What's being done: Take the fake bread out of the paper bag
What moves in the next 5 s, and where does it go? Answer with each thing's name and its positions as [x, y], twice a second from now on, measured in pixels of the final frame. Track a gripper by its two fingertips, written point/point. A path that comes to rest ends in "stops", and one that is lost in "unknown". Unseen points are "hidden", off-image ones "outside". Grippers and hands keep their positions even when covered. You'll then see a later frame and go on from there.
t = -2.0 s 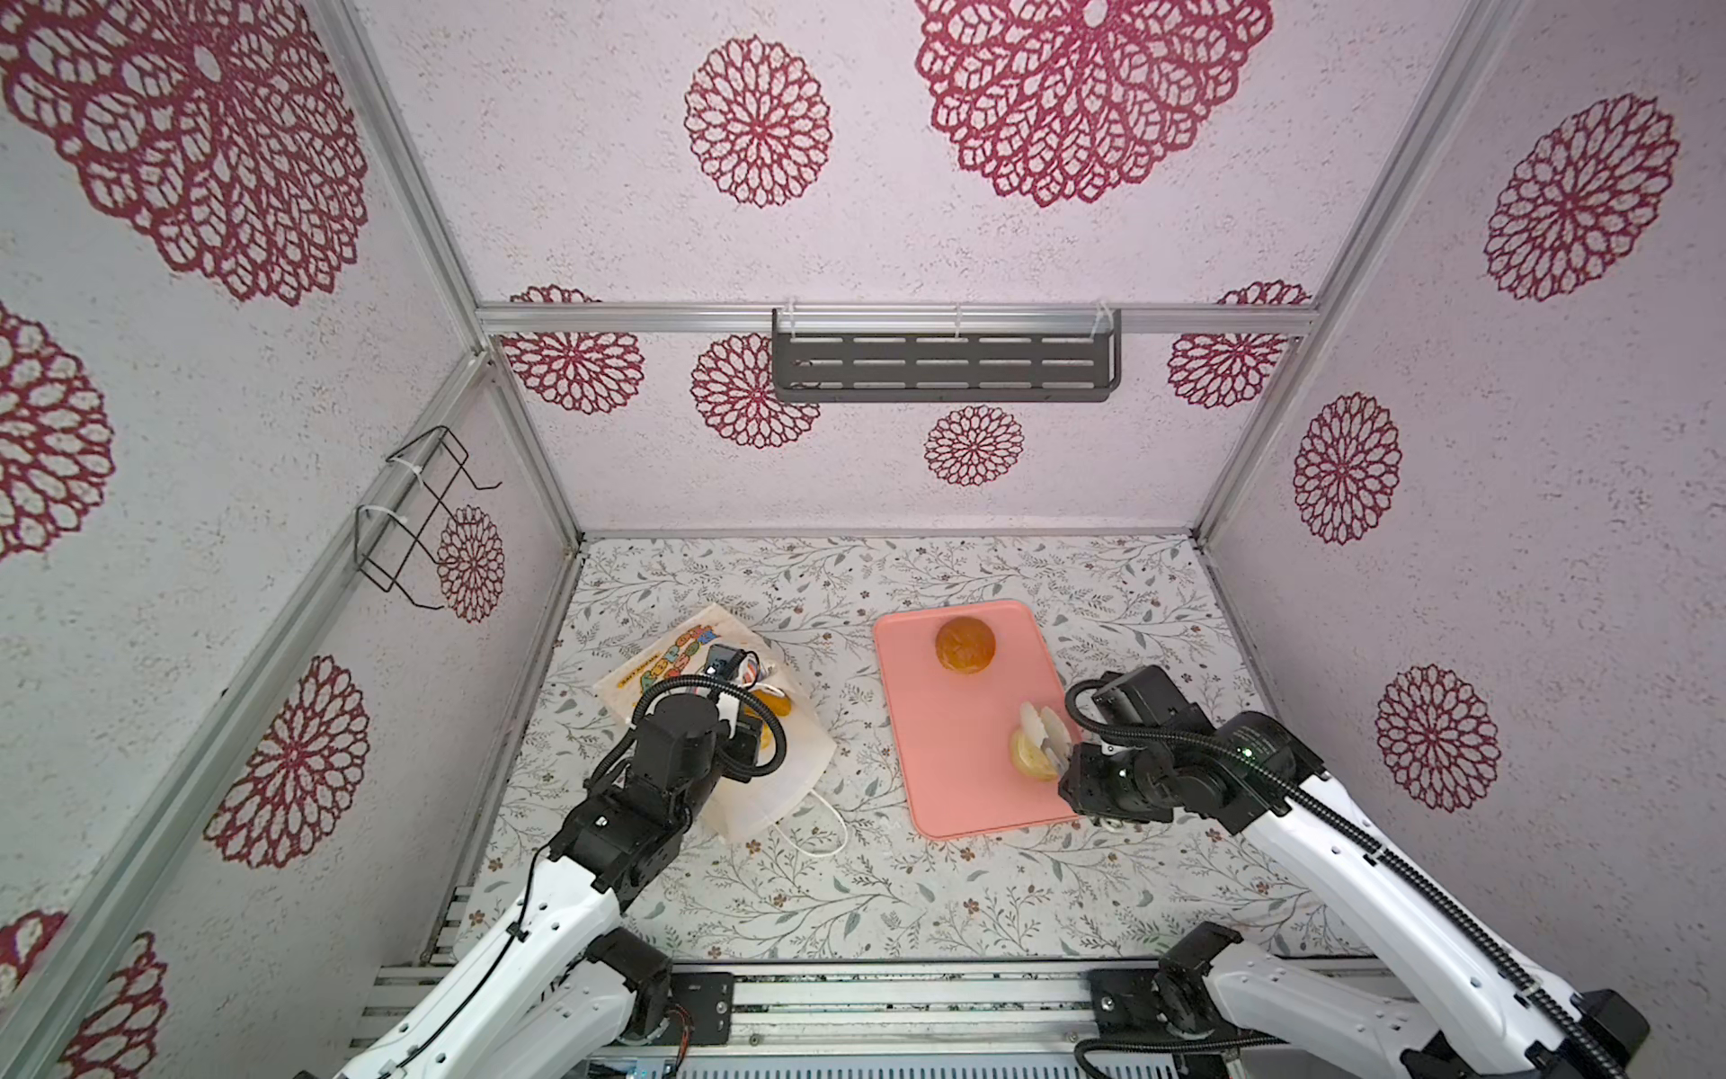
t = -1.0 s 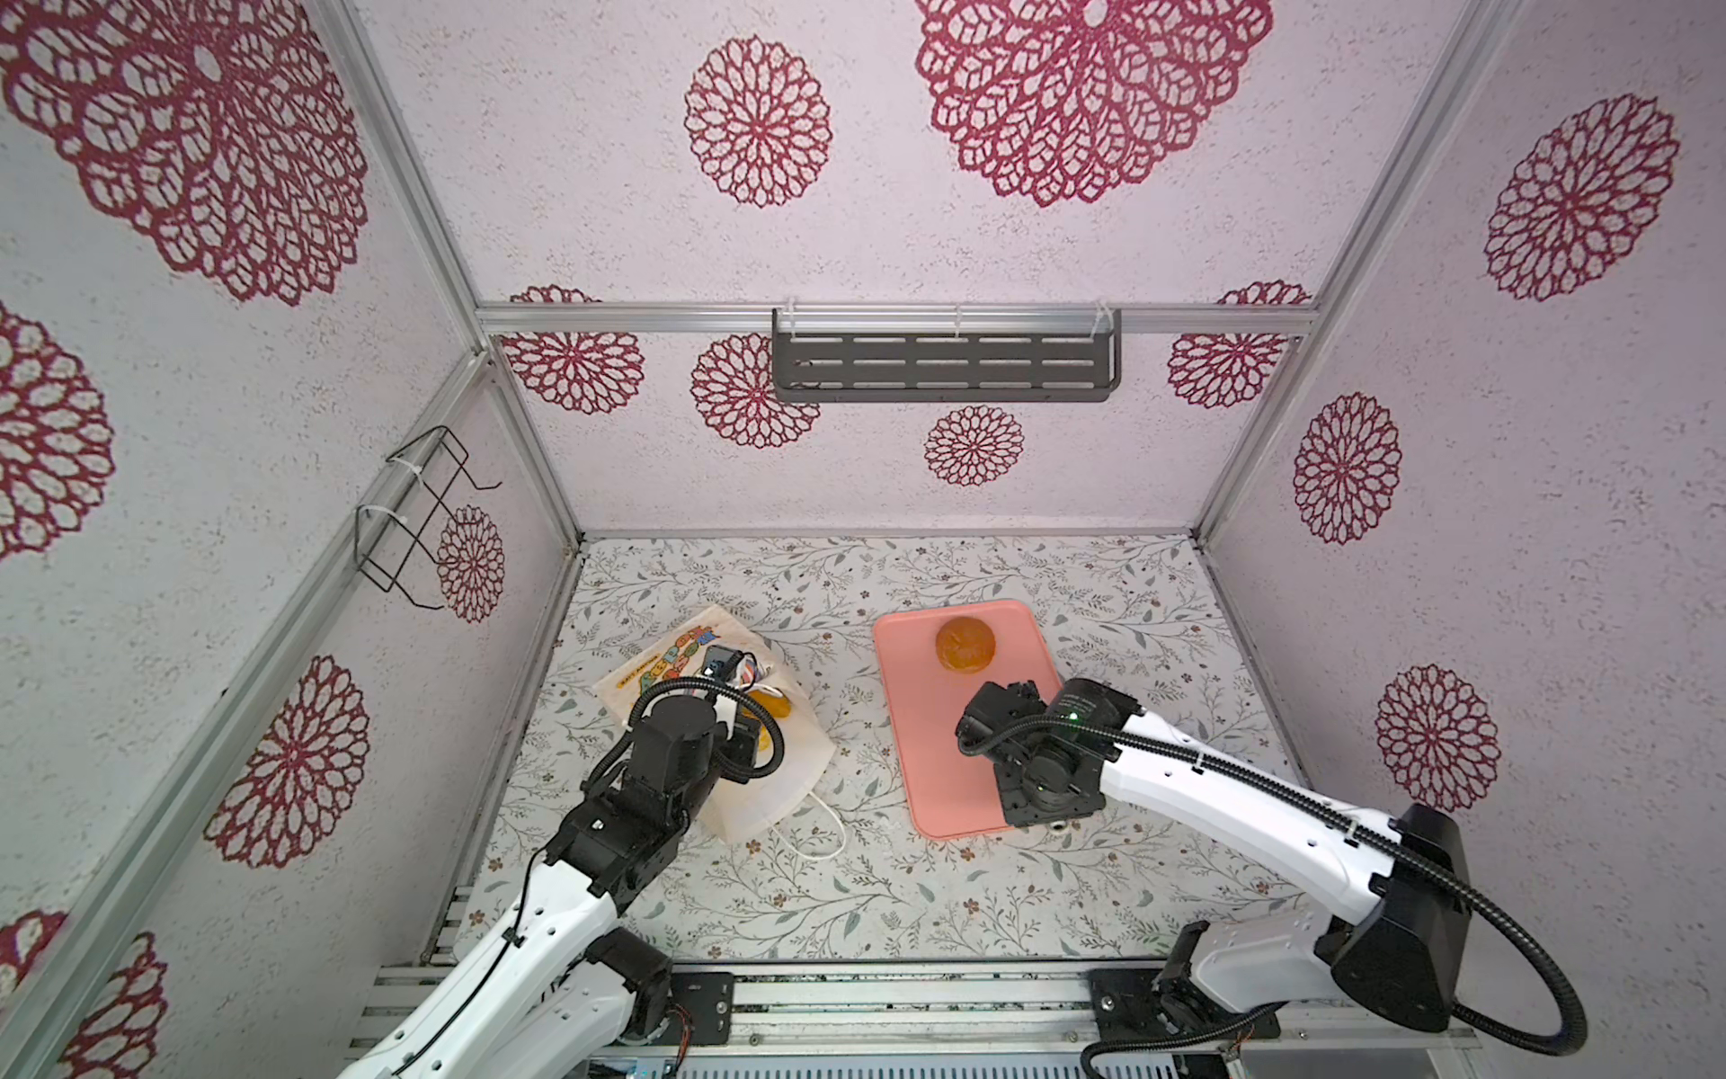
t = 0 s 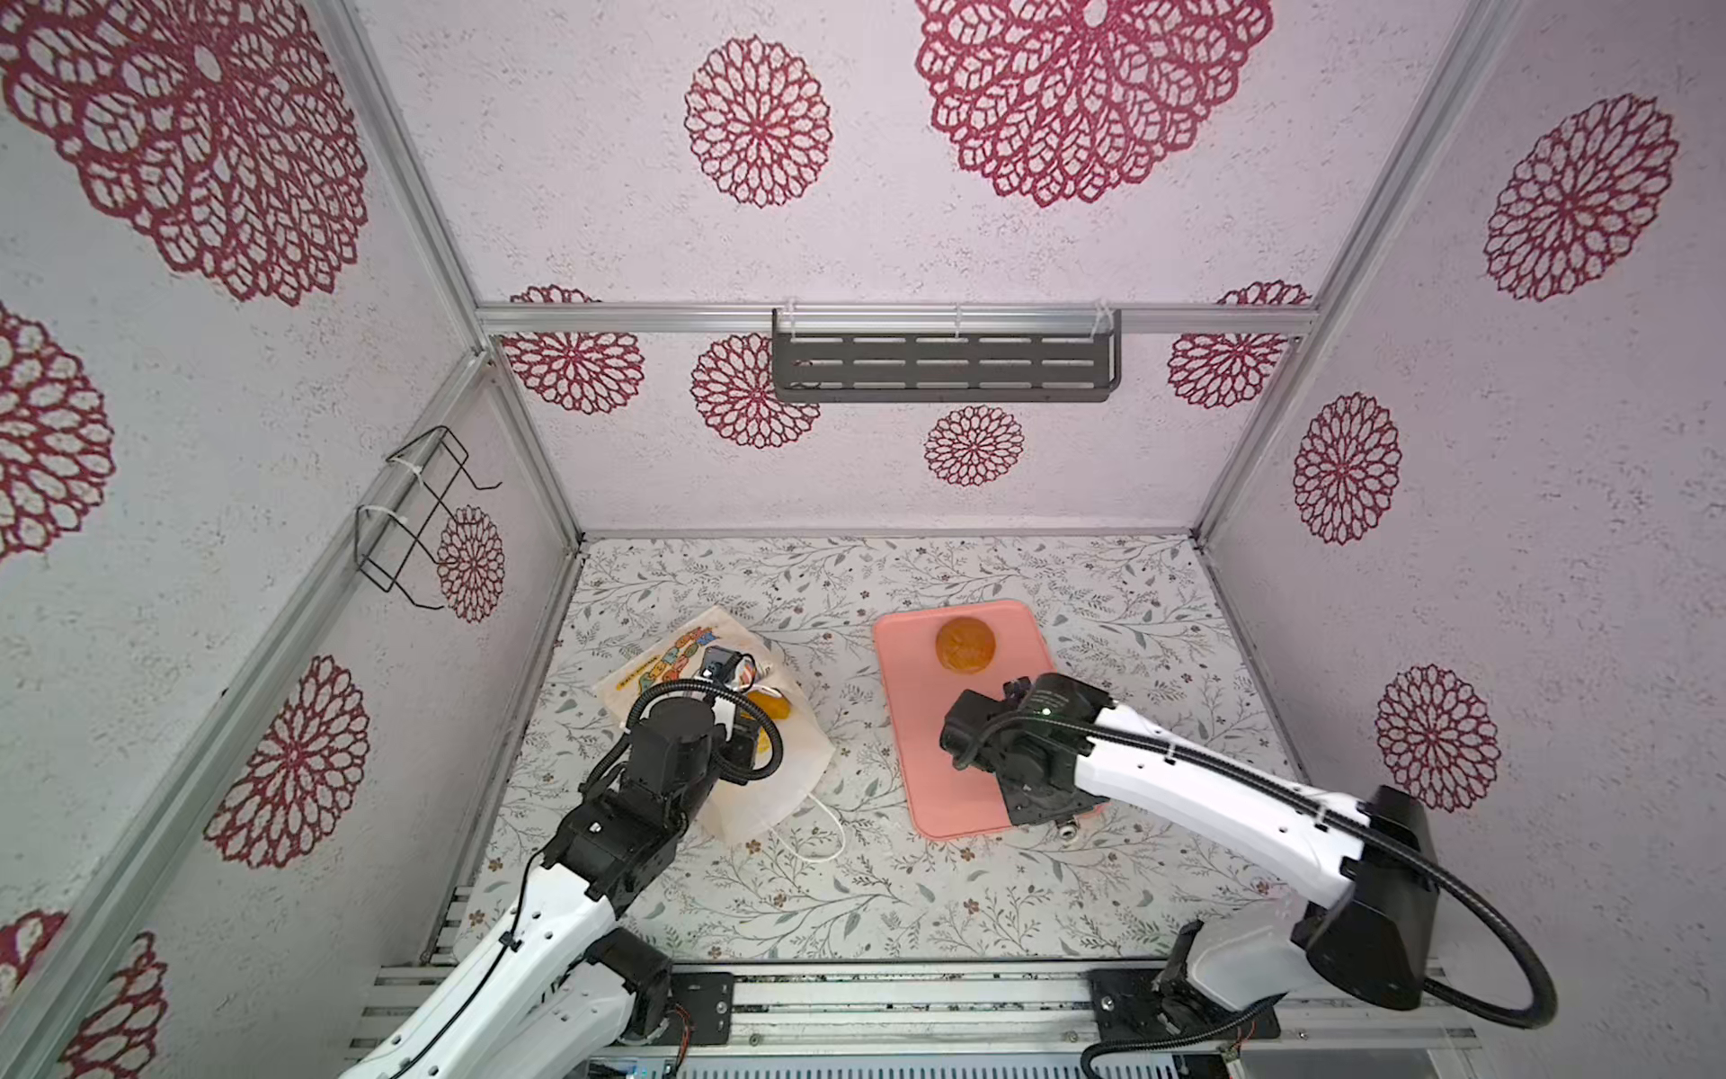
white-tipped metal tongs: hidden [1023, 753] [1006, 759] [1010, 769] [1047, 787] [1036, 816] [1036, 823] [1037, 819] [1045, 814] [1048, 796] [1030, 763]
robot's right gripper: [1050, 800]/[1071, 794] [1002, 788]/[1019, 792] [961, 772]/[972, 778] [1005, 799]/[1016, 807] [1041, 816]/[1069, 833] [1062, 798]/[1086, 809] [1026, 854]/[1070, 867] [1019, 875]/[1069, 883] [1024, 862]/[1046, 867] [1050, 840]/[1070, 843] [1036, 786]/[1063, 789]

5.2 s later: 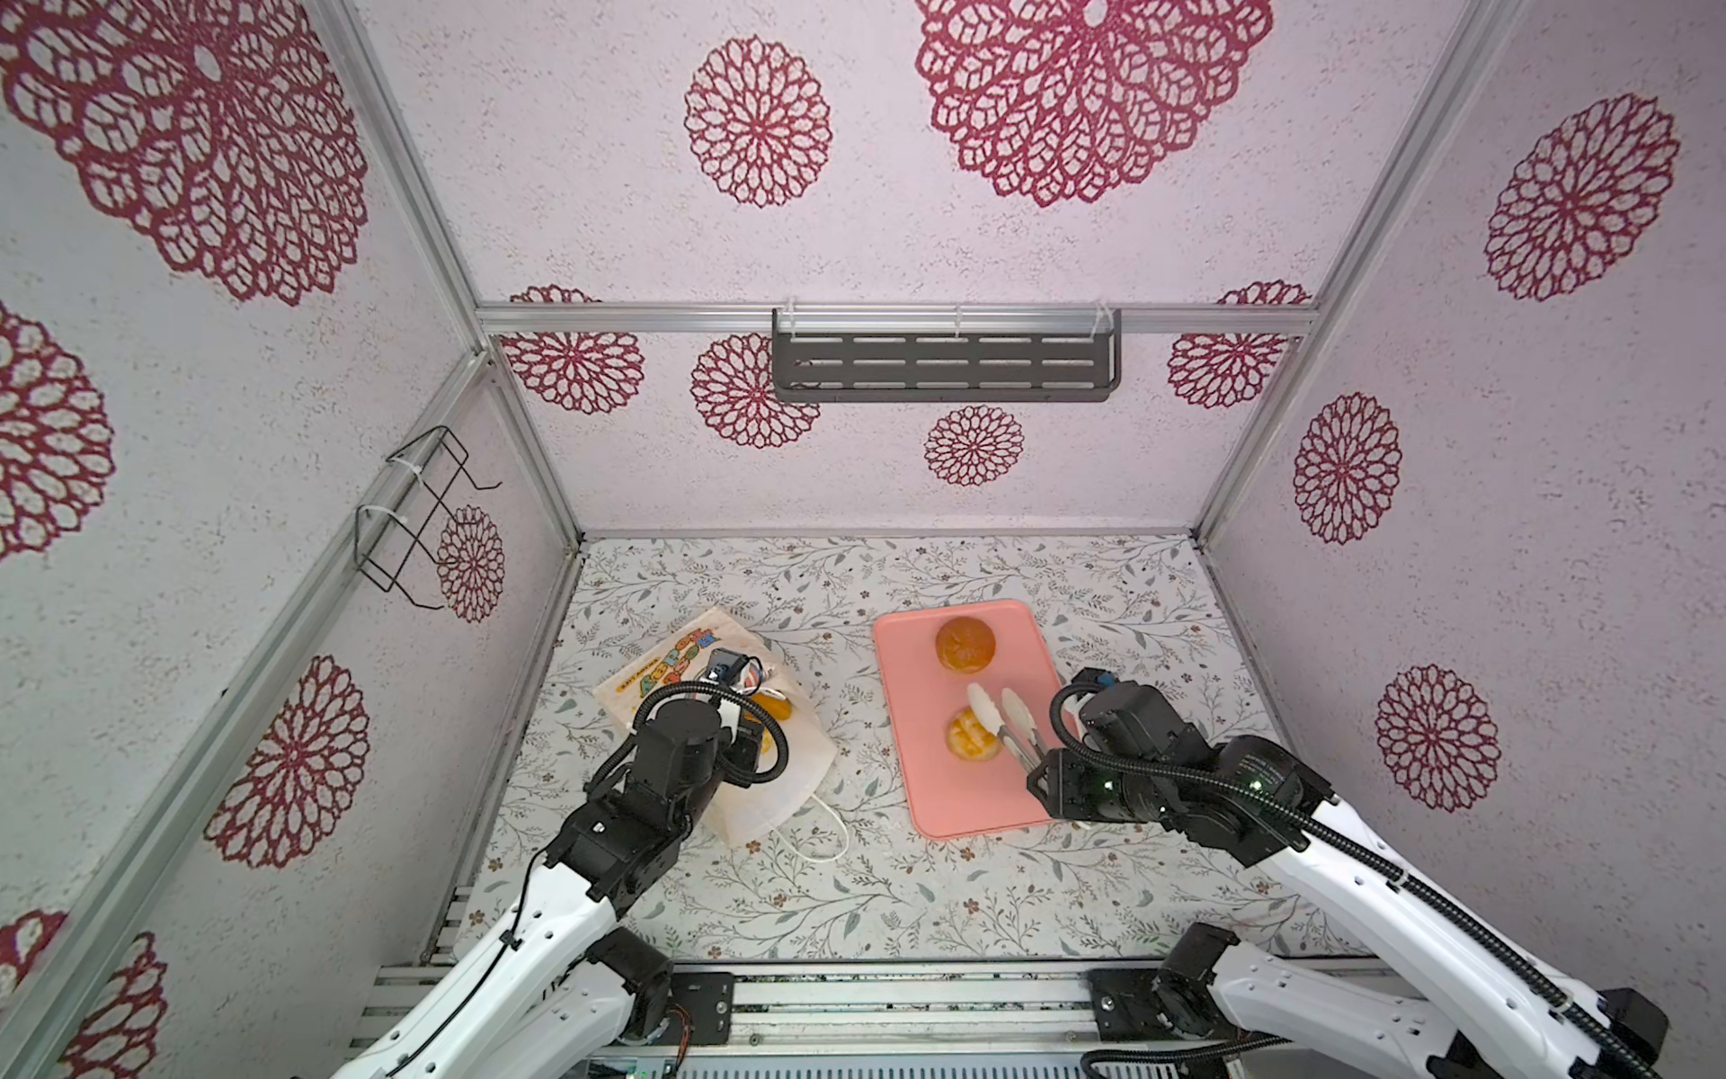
white-tipped metal tongs: [1022, 747] [967, 773] [897, 793] [870, 791] [878, 803] [857, 820] [825, 812] [825, 812] [810, 822] [802, 824] [794, 821]
robot's right gripper: [1029, 783]/[1057, 785] [986, 800]/[1016, 799] [921, 833]/[941, 831] [871, 847]/[890, 845] [923, 842]/[940, 839] [860, 888]/[879, 880] [840, 858]/[864, 849] [844, 854]/[865, 845] [825, 850]/[841, 844] stops

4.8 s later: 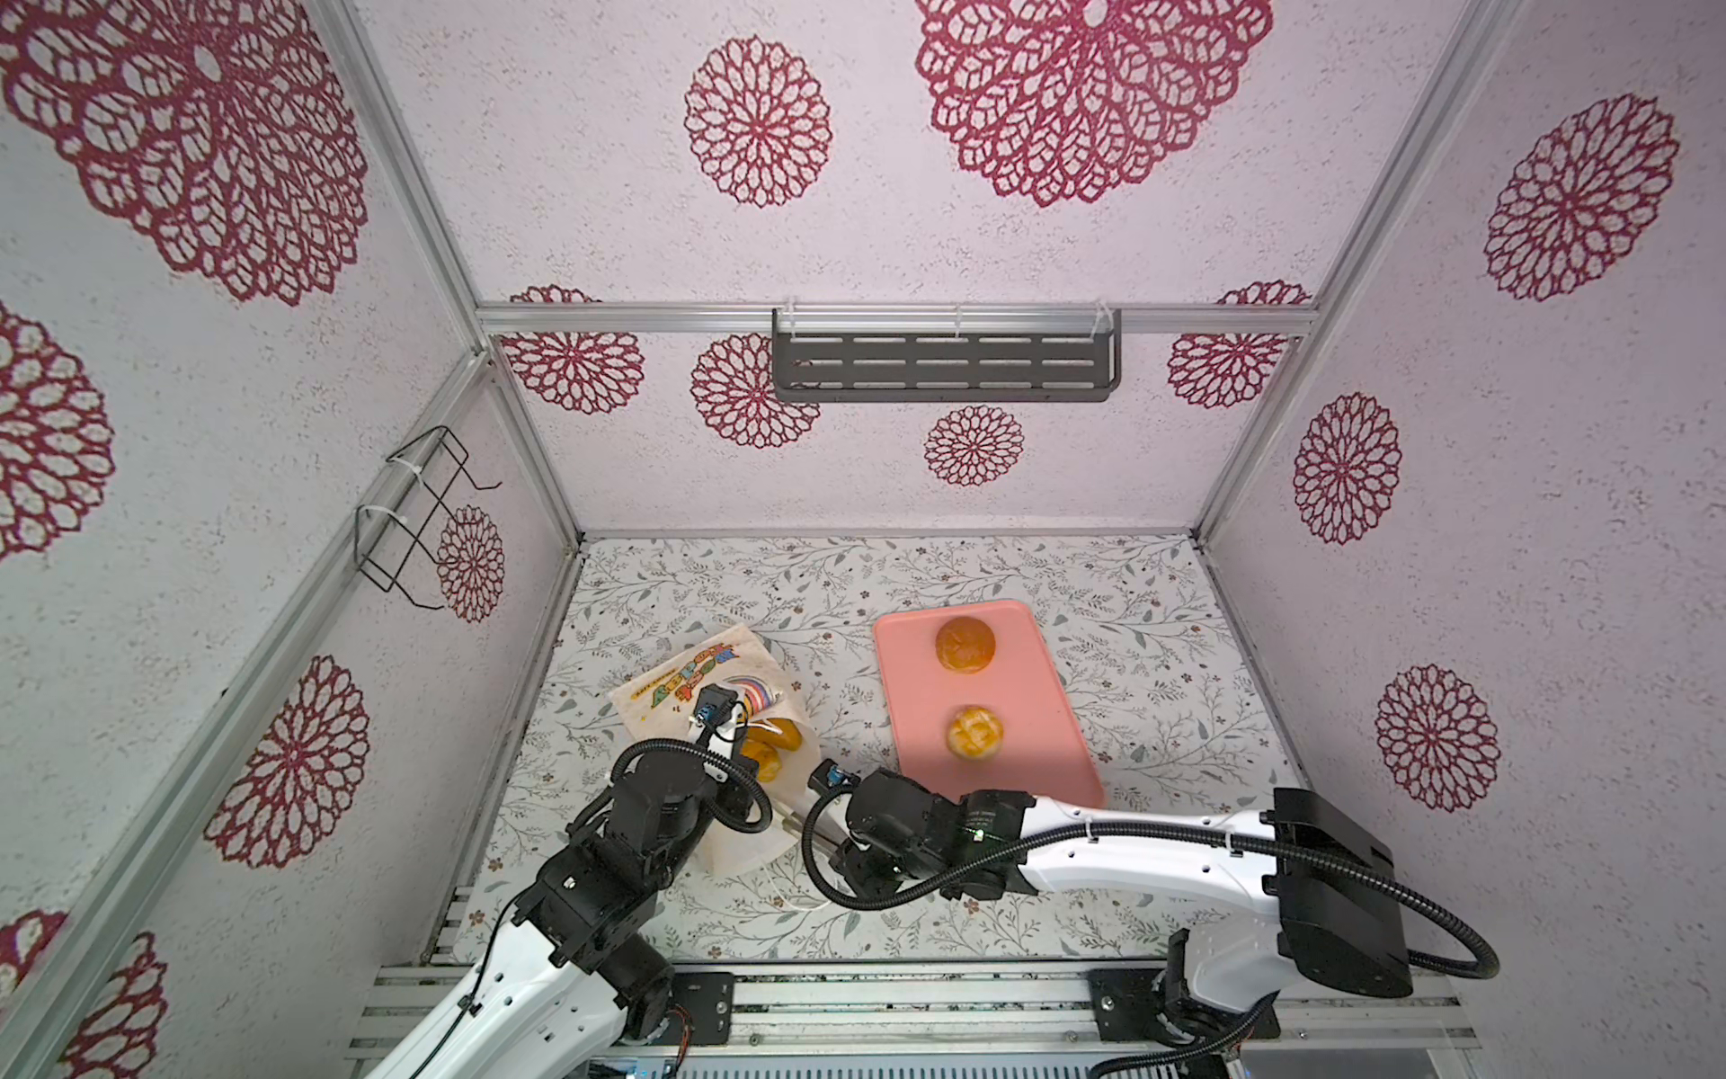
printed paper bag: [717, 745] [717, 745] [717, 745] [717, 745] [717, 745] [717, 745] [717, 745] [700, 750] [683, 756] [669, 761] [669, 761]
white-tipped metal tongs: [801, 823] [782, 818] [764, 812] [750, 807] [744, 801] [744, 801] [744, 801] [826, 801] [908, 801] [989, 795] [1064, 764]
yellow ridged bread roll: hidden hidden hidden hidden hidden hidden hidden hidden hidden [910, 701] [1008, 661]
robot's left gripper: [745, 729]/[745, 729] [746, 730]/[746, 730] [746, 730]/[746, 730] [748, 731]/[748, 731] [748, 731]/[748, 731] [749, 731]/[749, 731] [748, 731]/[748, 731] [743, 729]/[743, 729] [708, 723]/[708, 723] [683, 728]/[683, 728] [687, 730]/[687, 730]
robot's right gripper: [833, 865]/[847, 848] [827, 863]/[840, 841] [813, 854]/[827, 831] [808, 850]/[824, 822] [807, 836]/[823, 807] [808, 837]/[825, 809] [808, 844]/[819, 824] [851, 875]/[863, 857] [936, 890]/[950, 877] [1017, 852]/[1032, 846] [1097, 816]/[1113, 815]

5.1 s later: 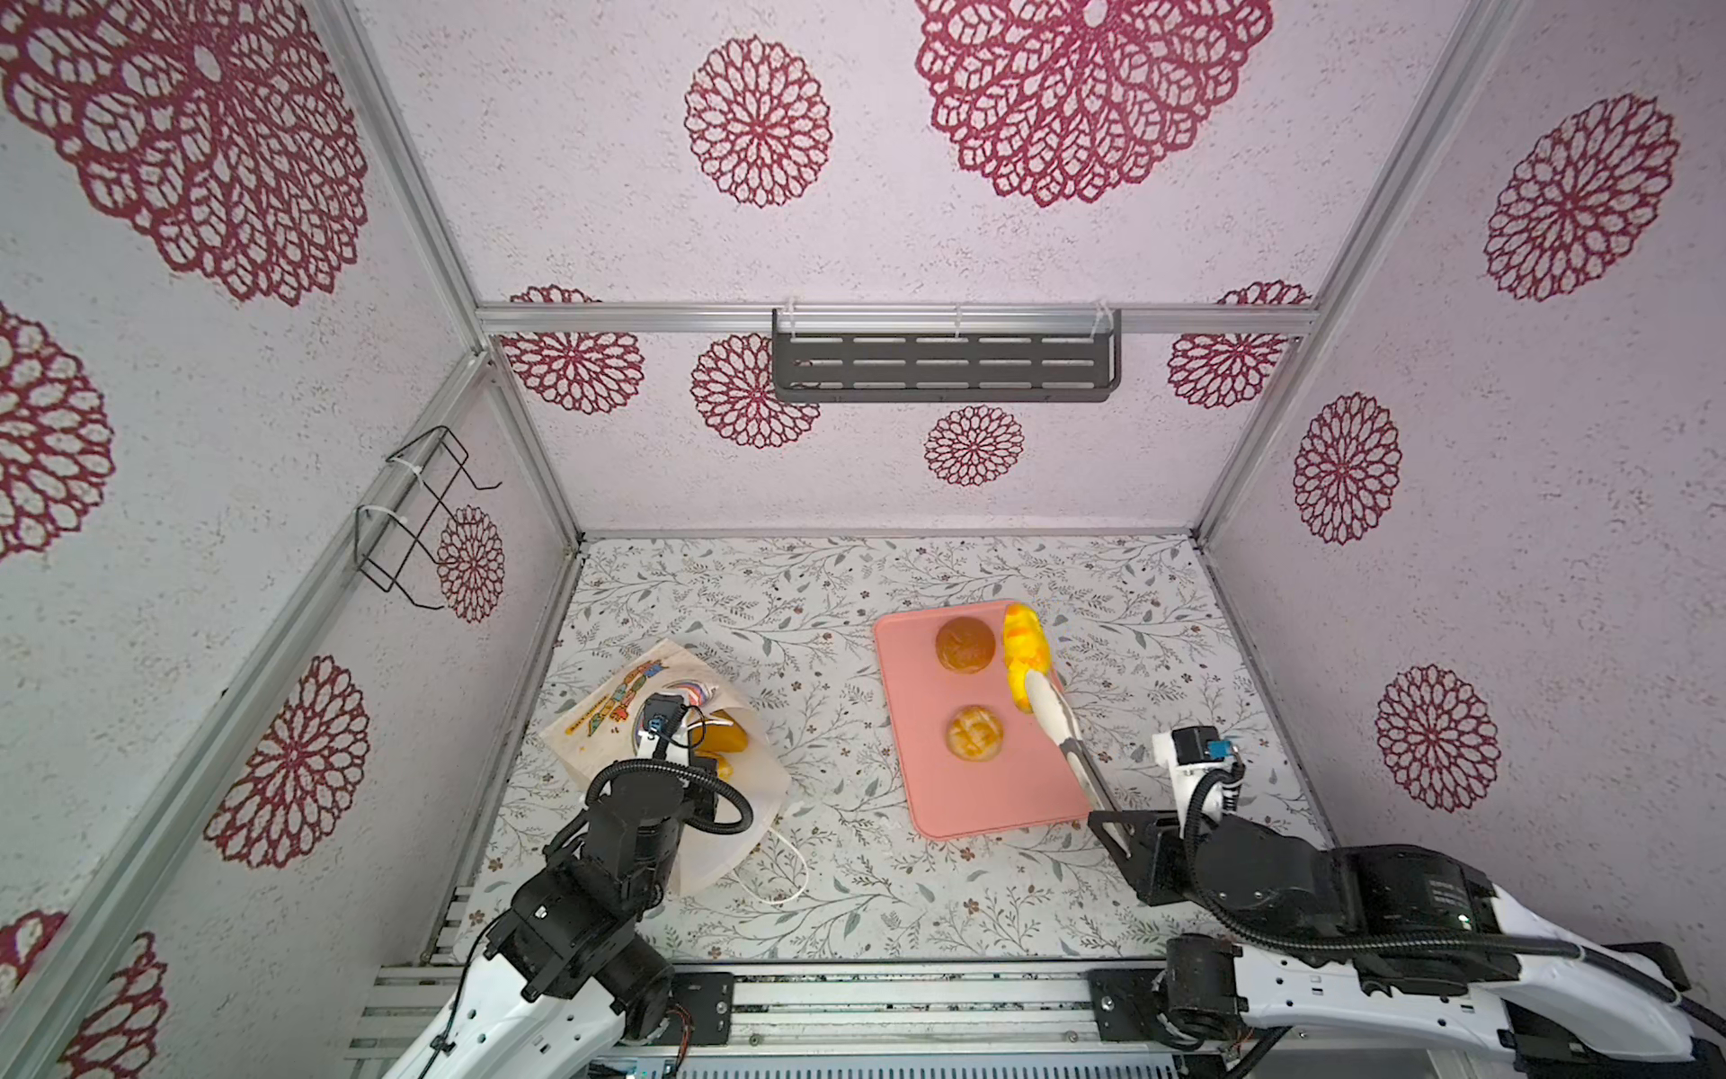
printed paper bag: [669, 761] [677, 755] [679, 755] [690, 753] [694, 753] [695, 753] [696, 753] [699, 753] [709, 755] stops
white-tipped metal tongs: [1079, 758] [1041, 709] [1055, 685] [1056, 696] [1060, 698] [1067, 693] [1075, 689] [971, 771] [831, 825] [785, 807] [785, 827]
robot's left gripper: [690, 729]/[690, 729] [703, 729]/[703, 729] [701, 730]/[701, 730] [721, 735]/[721, 735] [726, 738]/[726, 738] [729, 739]/[729, 739] [730, 738]/[730, 738] [732, 739]/[732, 739] stops
robot's right gripper: [1086, 820]/[1103, 819] [1045, 749]/[1061, 753] [1066, 710]/[1076, 717] [1062, 732]/[1071, 739] [1068, 732]/[1078, 739] [1076, 730]/[1095, 742] [1089, 721]/[1105, 730] [993, 816]/[1008, 816] [855, 872]/[873, 866] [804, 841]/[823, 835] [823, 852]/[843, 843]

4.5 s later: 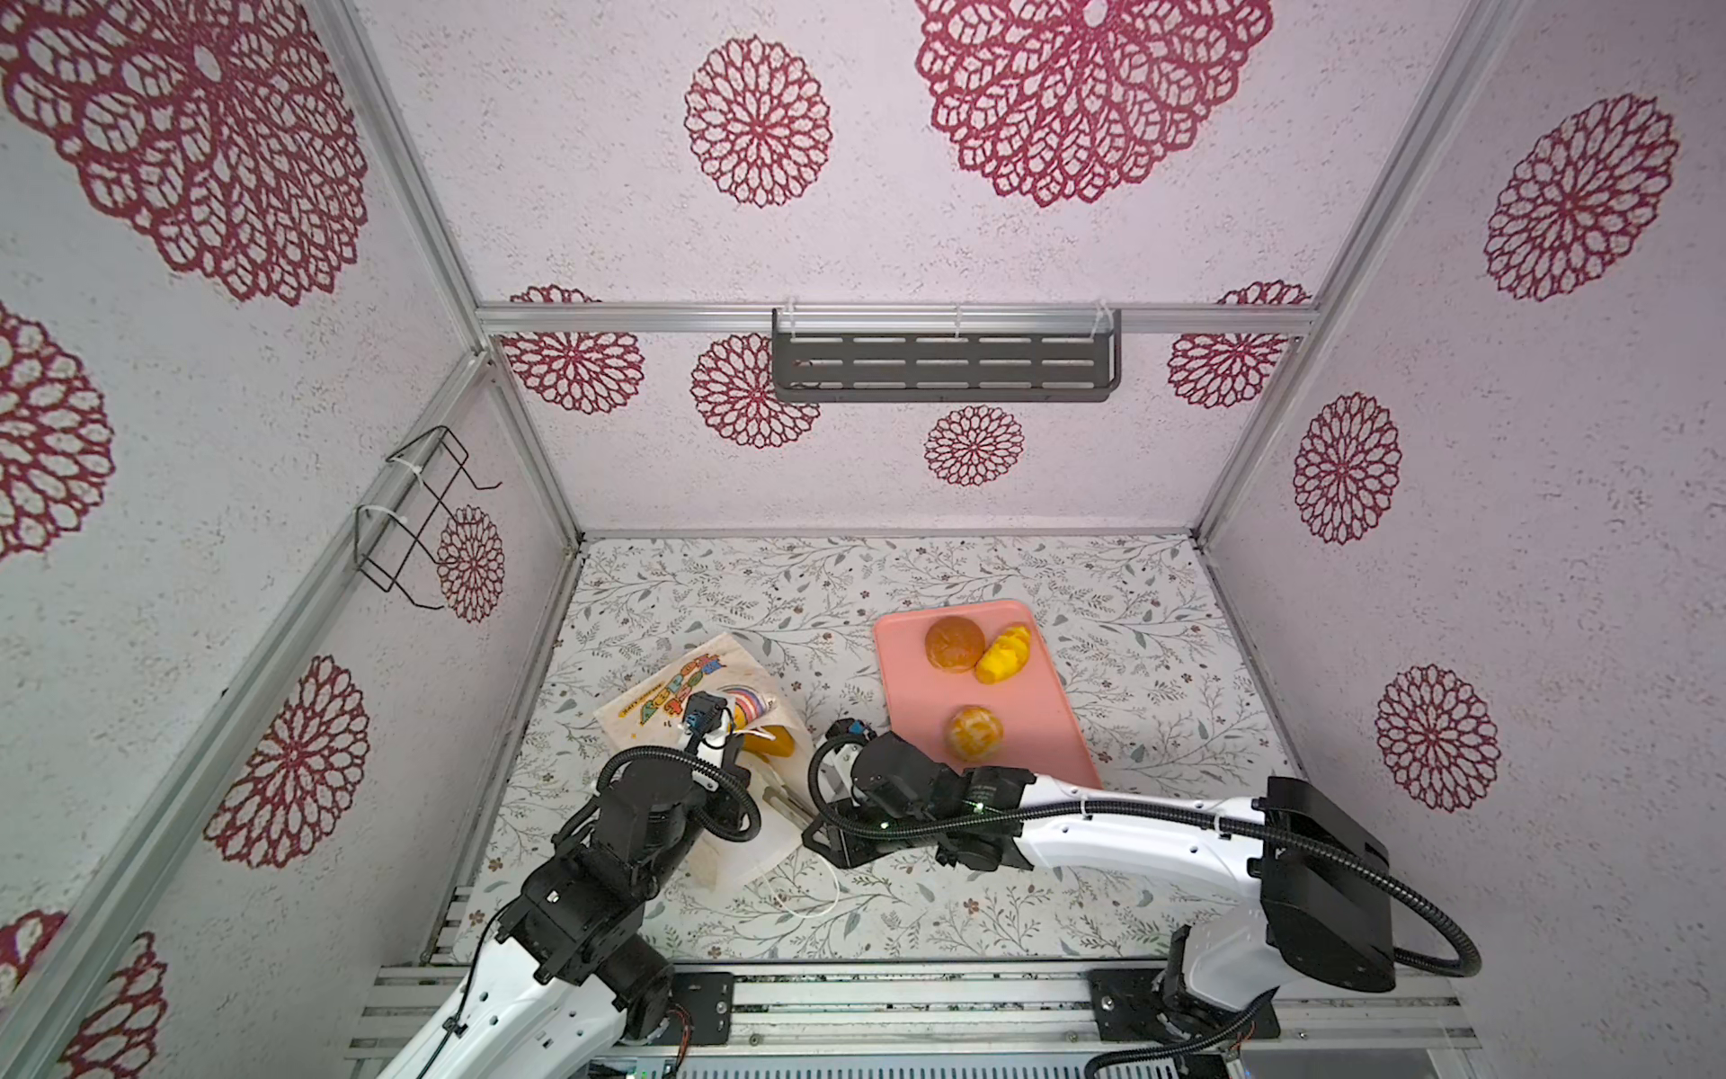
printed paper bag: [715, 758] [720, 757] [726, 756] [732, 749] [738, 739] [737, 724] stops
white-tipped metal tongs: [785, 807] [785, 827] [785, 847] [788, 844] [792, 826] [799, 821] [803, 820] [804, 817] [801, 799] [802, 792] [834, 821]
robot's left gripper: [741, 739]/[741, 739] [744, 739]/[744, 739] [753, 745]/[753, 745] [762, 747]/[762, 747] [777, 743]/[777, 743] [774, 717]/[774, 717] [763, 716]/[763, 716] [774, 719]/[774, 719] stops
robot's right gripper: [804, 841]/[823, 835] [823, 852]/[843, 843] [808, 871]/[828, 860] [794, 908]/[812, 901] [792, 861]/[811, 861] [793, 850]/[808, 856] [792, 837]/[804, 850] [810, 838]/[820, 852] [809, 818]/[819, 833] [808, 813]/[817, 821] [842, 863]/[853, 868]

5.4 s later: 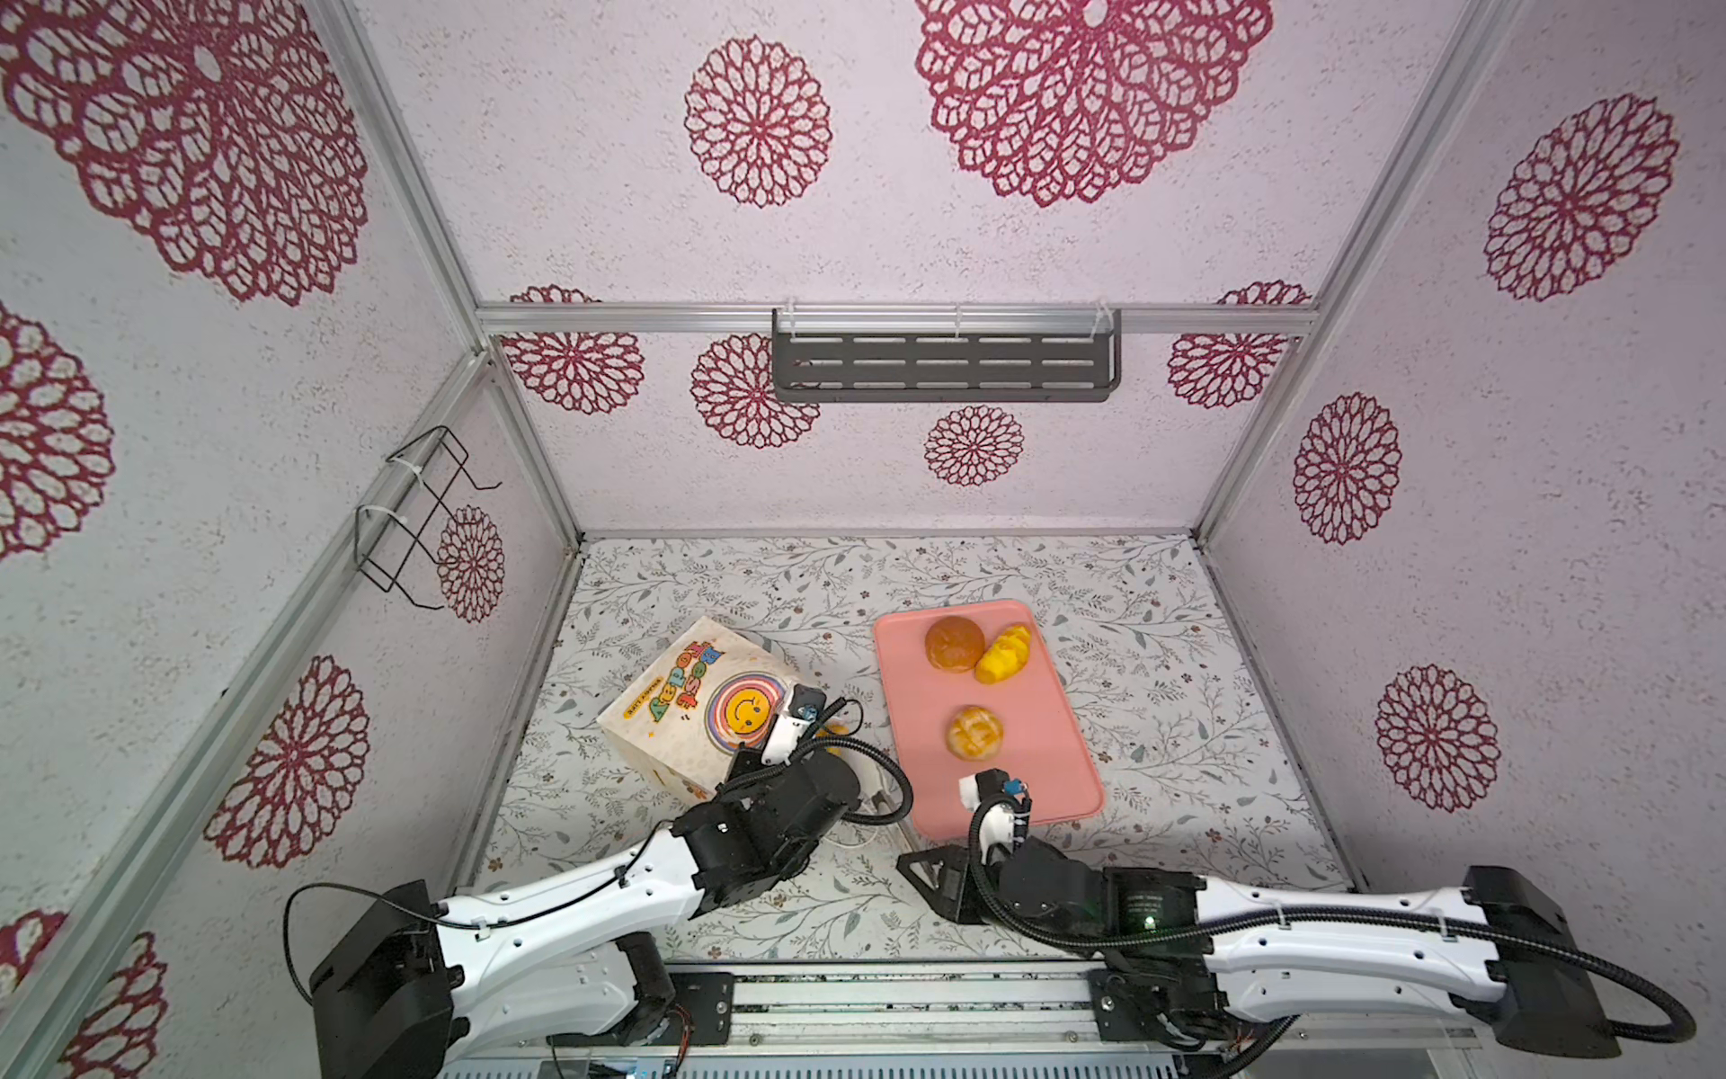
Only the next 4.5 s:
white-tipped metal tongs: [901, 825] [936, 814] [970, 792] [1008, 760] [1054, 746] [1014, 736] [977, 729] [984, 737] [991, 762] [975, 764]
long orange baguette: [828, 739] [860, 737] [896, 727] [948, 706] [1013, 707] [984, 728] [960, 747] stops
robot's left gripper: [775, 720]/[775, 720] [756, 709]/[756, 709] [790, 683]/[790, 683] [800, 683]/[800, 683] [804, 689]/[804, 689] [798, 685]/[798, 685] [797, 694]/[797, 694] stops
robot's right gripper: [900, 864]/[911, 865] [954, 871]/[967, 871] [973, 841]/[987, 841] [1022, 820]/[1036, 820] [1050, 803]/[1063, 804] [1009, 778]/[1023, 780] [979, 755]/[992, 758] [995, 773]/[1008, 775] [1009, 801]/[1031, 801] [996, 805]/[1019, 800]

